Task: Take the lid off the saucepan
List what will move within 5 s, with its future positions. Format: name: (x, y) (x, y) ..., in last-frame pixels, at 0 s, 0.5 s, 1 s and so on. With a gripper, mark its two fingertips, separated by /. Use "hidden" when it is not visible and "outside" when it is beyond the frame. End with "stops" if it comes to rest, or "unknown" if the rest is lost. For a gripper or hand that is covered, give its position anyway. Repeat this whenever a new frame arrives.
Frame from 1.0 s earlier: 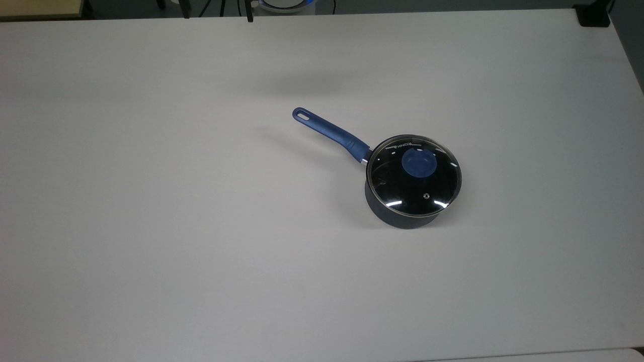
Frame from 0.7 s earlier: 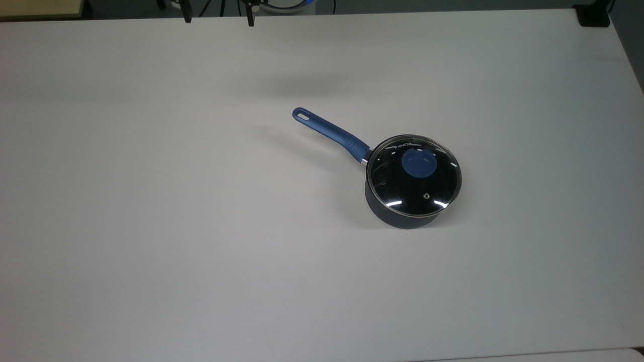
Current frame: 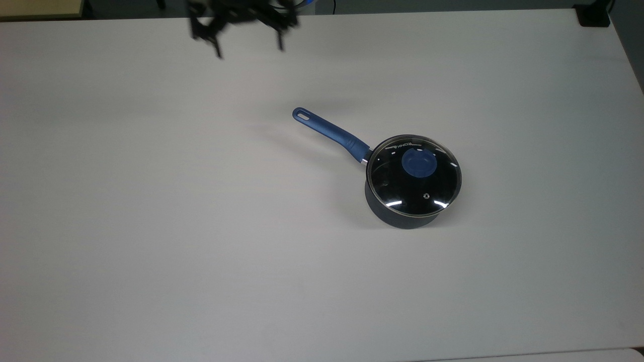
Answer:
glass lid with blue knob: (415, 175) (415, 175) (415, 175) (415, 176) (416, 176) (422, 175) (401, 152) (280, 56) (209, 73) (204, 103) (197, 114)
gripper: (222, 54)/(278, 47) (354, 126)/(409, 126) (406, 163)/(456, 168) (404, 167)/(453, 172) (399, 168)/(447, 173) (406, 170)/(436, 174) (382, 146)/(414, 151) (257, 48)/(287, 42) (183, 67)/(211, 60) (188, 105)/(213, 99) (151, 76)/(201, 79)

